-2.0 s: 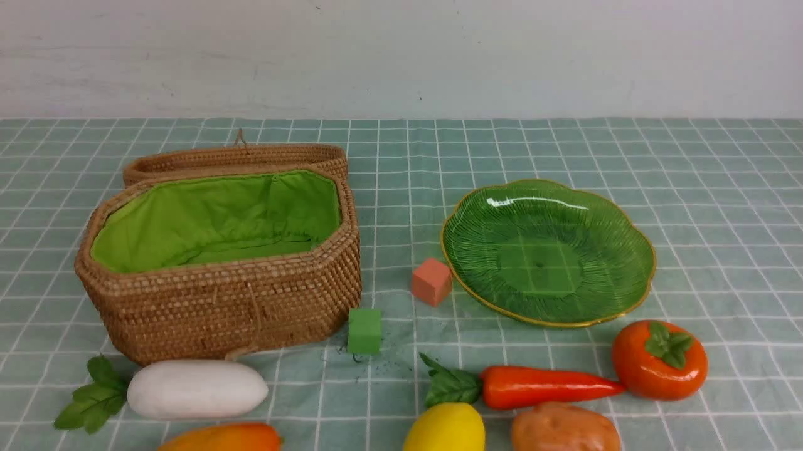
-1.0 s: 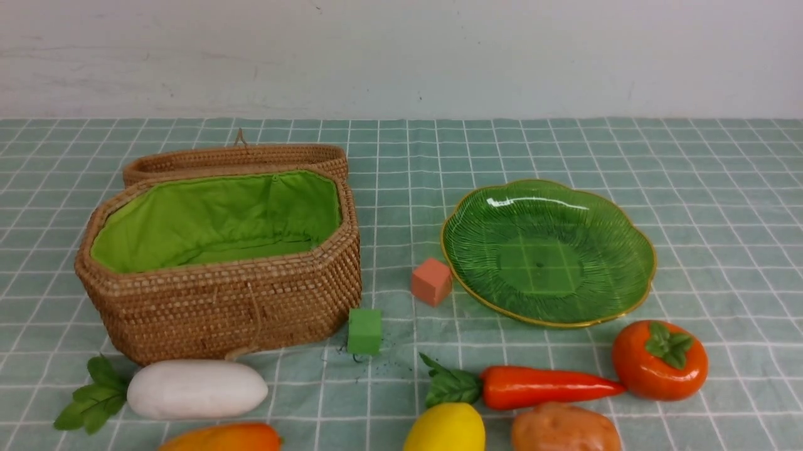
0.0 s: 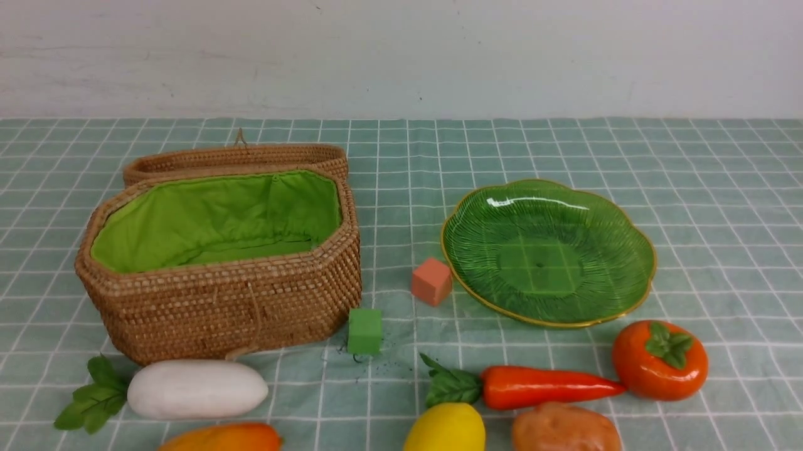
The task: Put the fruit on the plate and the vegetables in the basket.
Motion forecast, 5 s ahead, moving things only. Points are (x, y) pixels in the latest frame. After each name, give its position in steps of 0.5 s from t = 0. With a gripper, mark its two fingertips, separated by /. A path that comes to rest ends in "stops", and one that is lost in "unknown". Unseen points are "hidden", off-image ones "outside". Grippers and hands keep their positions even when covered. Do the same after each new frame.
brown potato: (566, 435) (566, 435) (566, 435) (566, 435) (566, 435) (561, 411) (339, 167) (248, 179) (246, 264) (232, 275) (265, 253)
robot's right gripper: outside outside (791, 339)/outside outside/(621, 392) outside/(579, 412) outside/(580, 390) (335, 206)/(371, 157) (239, 206)/(283, 177) (295, 179)/(338, 135) (419, 349)/(452, 296) (478, 445)/(453, 376)

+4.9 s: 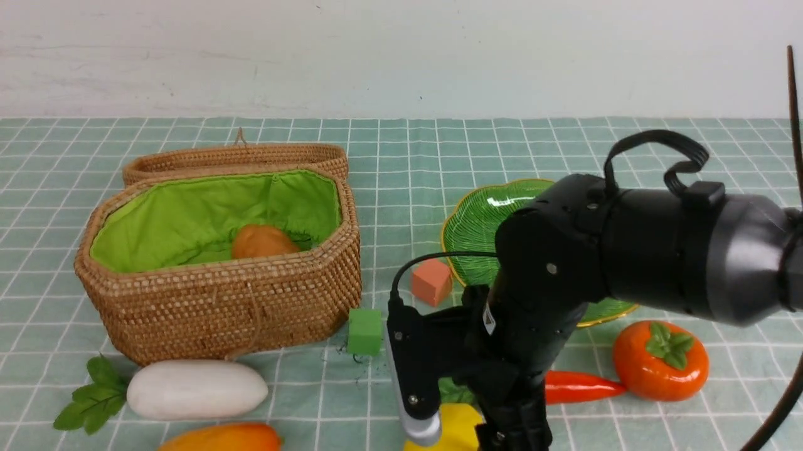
yellow lemon: (444, 437) (439, 441) (417, 446) (403, 449) (399, 448) (376, 439) (386, 402) (446, 322) (507, 242) stops
robot's right gripper: outside/(464, 385) outside/(441, 411) outside/(436, 450) (456, 421)/(449, 393) outside/(382, 422) outside (387, 327)/(390, 267) (501, 229)/(536, 207) (500, 241)/(546, 227) (627, 219)/(677, 222) (675, 325)/(727, 338)

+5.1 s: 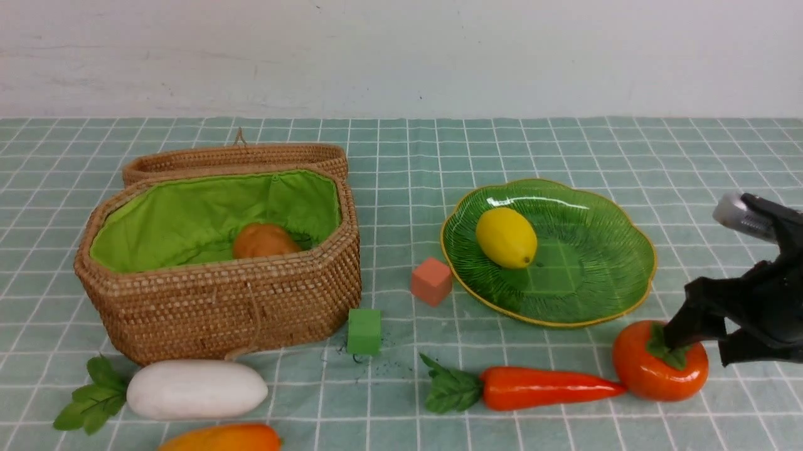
orange persimmon: (660, 360) (655, 350) (669, 293) (635, 209) (605, 228) (597, 234) stops
carrot with green leaves: (521, 386) (517, 385) (517, 385) (517, 385) (517, 385) (517, 385) (517, 385) (515, 387) (508, 399) (422, 272) (299, 117)
robot's right gripper: (667, 335)/(718, 349) (649, 356)/(688, 365) (669, 271)/(709, 277) (631, 208)/(664, 223) (600, 209)/(639, 225) (604, 182)/(642, 189) (612, 178)/(645, 150) (530, 383)/(539, 326) (518, 436)/(525, 397) (487, 355)/(493, 330) (289, 148)/(303, 125)

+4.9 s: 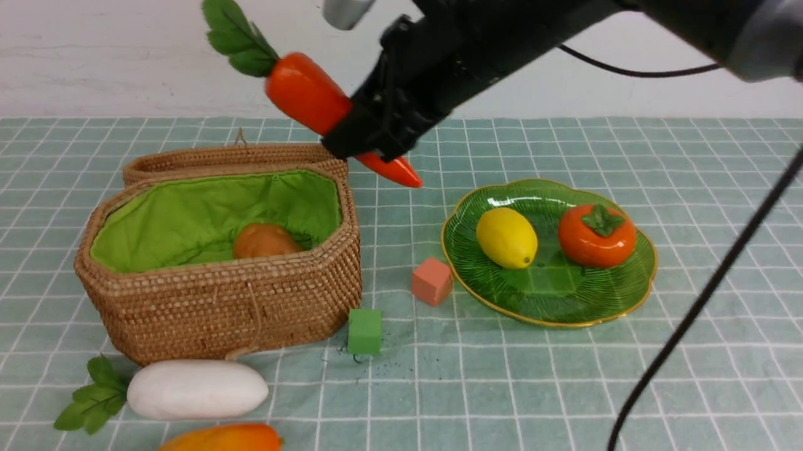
carrot with green leaves: (311, 96) (249, 198) hidden hidden hidden hidden hidden hidden hidden hidden hidden
dark purple eggplant: hidden hidden hidden hidden hidden hidden (296, 410) (276, 205) (257, 159) hidden hidden
robot's right gripper: (329, 148)/(341, 124) (247, 219)/(272, 198) (260, 181)/(297, 139) (356, 365)/(355, 300) outside outside outside (299, 219)/(316, 190) (252, 186)/(275, 166) (246, 201)/(289, 159) (551, 41)/(553, 40)

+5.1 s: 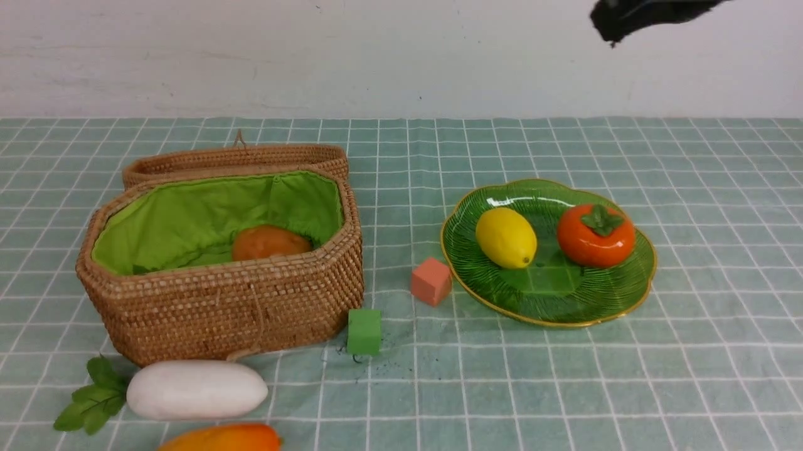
robot's right gripper: (610, 21)/(610, 21) (696, 273)/(696, 273) (743, 385)/(744, 384) (750, 382)/(752, 381) (750, 383)/(752, 381) (749, 384)/(753, 381) outside outside outside outside outside

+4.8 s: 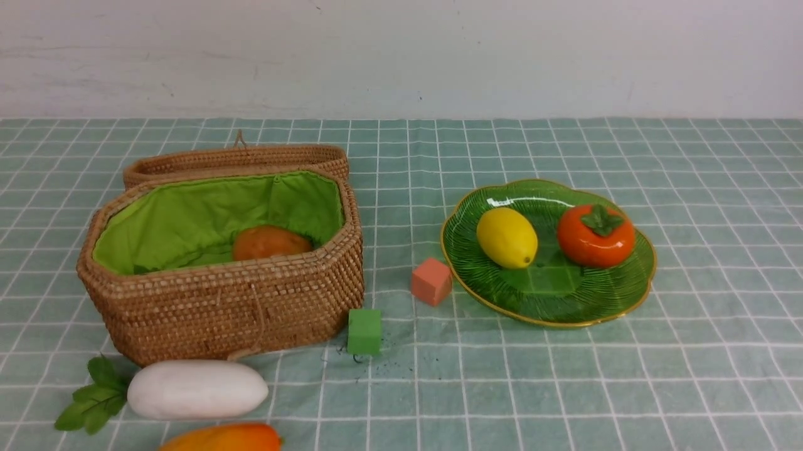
orange mango: (220, 446) (220, 446) (220, 446) (220, 446) (220, 446) (220, 446) (236, 440) hidden hidden (309, 448) (312, 444)
robot's left gripper: outside outside outside outside (90, 388)/(121, 401) (169, 388)/(218, 450) (197, 449)/outside outside (285, 416)/(287, 422) (251, 448)/outside outside

